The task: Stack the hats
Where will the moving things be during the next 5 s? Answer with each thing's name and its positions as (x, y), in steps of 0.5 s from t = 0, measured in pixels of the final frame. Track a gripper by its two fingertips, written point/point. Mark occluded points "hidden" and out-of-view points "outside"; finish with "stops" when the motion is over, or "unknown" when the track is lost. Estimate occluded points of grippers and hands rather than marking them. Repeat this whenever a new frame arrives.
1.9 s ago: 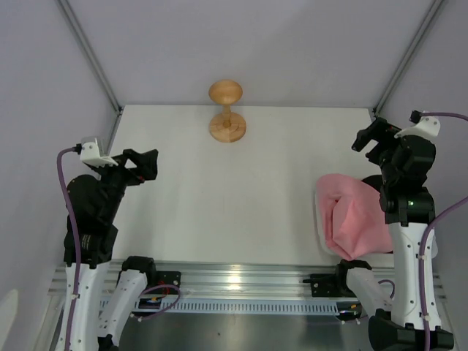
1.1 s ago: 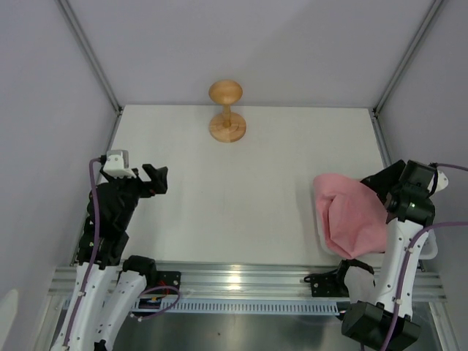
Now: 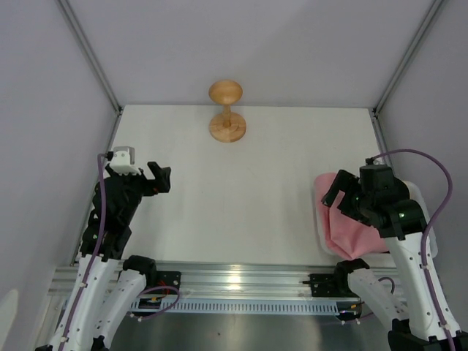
pink bucket hat: (354, 216) (351, 216) (328, 173) (272, 124) (265, 122) (264, 132) (261, 128) (245, 101) (230, 87) (224, 83) (255, 97)
robot's left gripper: (142, 169)/(169, 167) (146, 169)/(172, 168) (168, 165)/(190, 171) (193, 147)/(211, 161) (218, 153)/(240, 154) (224, 153)/(241, 149) (236, 158)/(247, 154) (234, 130)/(234, 130) (213, 89)/(213, 89) (207, 89)/(207, 89) (212, 91)/(218, 87)
robot's right gripper: (324, 199)/(349, 212) (326, 212)/(335, 215) (316, 167)/(316, 167) (279, 124)/(279, 124) (271, 122)/(271, 122) (268, 131)/(268, 131) (269, 129)/(269, 129) (272, 119)/(272, 119) (250, 84)/(250, 84) (245, 84)/(245, 84) (251, 90)/(251, 90)

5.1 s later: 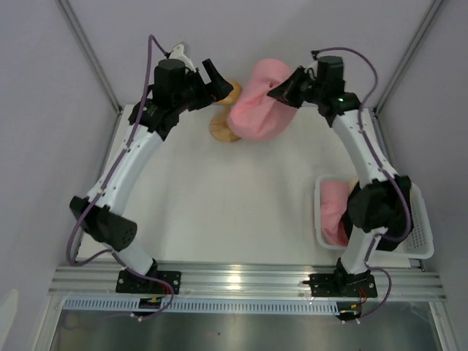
pink bucket hat: (263, 101) (340, 144) (345, 192) (340, 206) stops
wooden hat stand: (227, 111) (227, 111) (227, 111) (227, 111) (227, 111) (226, 111) (220, 111) (214, 119) (214, 122) stops
robot's left gripper: (208, 96)/(230, 86) (186, 78)/(211, 71) (193, 95)/(213, 84) (199, 92)/(210, 78) (208, 101)/(216, 86) (222, 100)/(227, 92) (227, 93)/(228, 92) (223, 123)/(223, 123) (213, 136)/(216, 132) (173, 103)/(184, 92) (188, 107)/(195, 96)
robot's right gripper: (270, 93)/(270, 93) (354, 130)/(354, 130) (343, 197)/(344, 197) (355, 146)/(378, 166) (349, 136)/(372, 154) (338, 135)/(358, 151) (334, 137)/(354, 152) (334, 139)/(355, 154) (328, 152)/(349, 165) (265, 117)/(281, 125) (223, 100)/(234, 112)

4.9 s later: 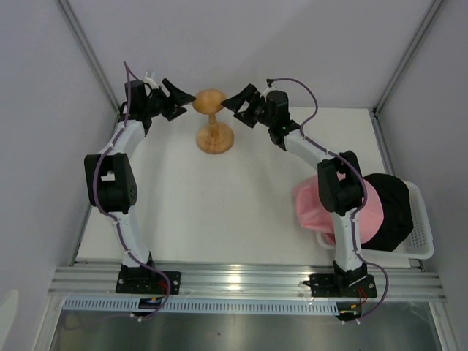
wooden hat stand: (213, 122) (213, 122) (215, 125) (221, 132) (229, 144) (238, 179) (231, 199) (232, 202) stops
robot's left gripper: (187, 109)/(195, 98) (195, 91)/(201, 81) (199, 104)/(207, 95) (205, 108)/(209, 101) (215, 125)/(219, 117) (222, 160)/(228, 153) (216, 181)/(223, 175) (215, 187)/(227, 180) (176, 171)/(197, 163) (152, 161)/(179, 159) (153, 167)/(180, 167)
robot's right gripper: (224, 103)/(235, 114) (219, 87)/(227, 99) (209, 97)/(217, 107) (215, 102)/(218, 107) (224, 117)/(228, 123) (233, 152)/(237, 158) (228, 175)/(232, 180) (227, 176)/(242, 186) (256, 176)/(277, 186) (305, 176)/(332, 189) (308, 195)/(337, 206)

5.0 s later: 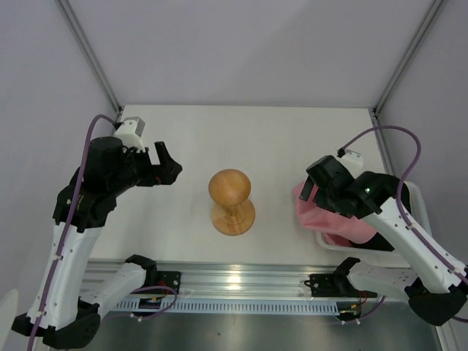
pink bucket hat: (339, 206) (339, 207) (307, 165) (258, 178) (235, 189) (230, 195) (230, 195) (229, 195) (224, 198) (224, 204) (230, 205)
robot's left gripper: (153, 167)/(180, 166) (152, 170)/(179, 170) (151, 174)/(178, 173) (148, 175)/(175, 175) (148, 178)/(175, 177) (170, 191)/(193, 188) (185, 182)/(203, 175) (196, 182)/(206, 175) (204, 171)/(204, 171) (197, 188)/(197, 188) (215, 192)/(215, 192)
robot's right gripper: (308, 194)/(336, 205) (329, 209)/(333, 210) (307, 163)/(307, 163) (261, 170)/(261, 170) (236, 179)/(236, 179) (237, 172)/(258, 167) (267, 162)/(286, 168) (245, 169)/(263, 176) (242, 169)/(261, 176) (246, 171)/(266, 178) (251, 170)/(272, 176)

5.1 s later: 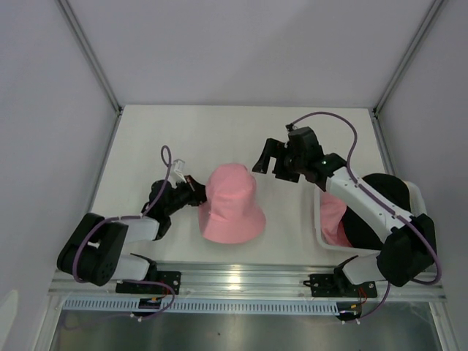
pink bucket hat: (231, 205) (223, 198) (227, 204) stops
black bucket hat: (377, 212) (377, 212) (377, 212) (377, 210) (364, 187) (278, 143) (234, 178) (232, 191) (232, 186) stops
robot's left gripper: (216, 188)/(216, 188) (192, 164)/(209, 163) (164, 161)/(185, 156) (161, 170)/(183, 167) (158, 172)/(181, 170) (151, 170)/(175, 168) (142, 176)/(167, 173) (144, 177)/(169, 173) (160, 177)/(182, 174) (153, 155)/(175, 145) (151, 151)/(173, 140)
robot's right gripper: (255, 169)/(276, 175) (324, 150)/(350, 162) (376, 189)/(399, 212) (374, 203)/(385, 214) (383, 163)/(383, 163) (279, 132)/(279, 132) (235, 164)/(235, 164) (223, 192)/(223, 192) (216, 177)/(240, 158) (291, 130)/(319, 130) (294, 146)/(312, 154)

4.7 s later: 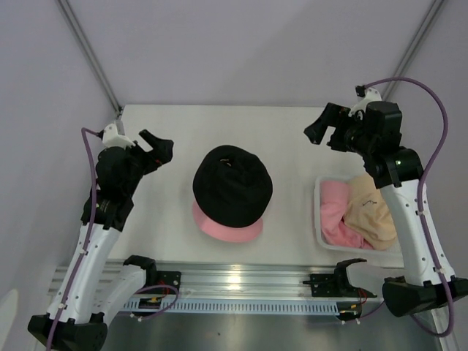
black bucket hat: (233, 186) (233, 186) (233, 186) (233, 186) (231, 187) (231, 188) (231, 191) (230, 193) (230, 193) (231, 197) (232, 187)
robot's left gripper: (149, 152)/(170, 141) (157, 155)/(177, 144) (162, 181)/(180, 174) (180, 189)/(192, 176) (190, 183)/(197, 169) (196, 182)/(199, 173) (199, 183)/(199, 183) (190, 191)/(190, 191) (193, 192)/(193, 192) (192, 185)/(192, 185) (191, 193)/(191, 193)
robot's right gripper: (305, 130)/(330, 135) (295, 142)/(313, 150) (282, 151)/(296, 161) (278, 167)/(290, 181) (261, 171)/(269, 184) (262, 175)/(266, 183) (260, 178)/(265, 188) (264, 181)/(271, 193) (260, 186)/(260, 186) (264, 190)/(264, 190) (271, 193)/(271, 193)

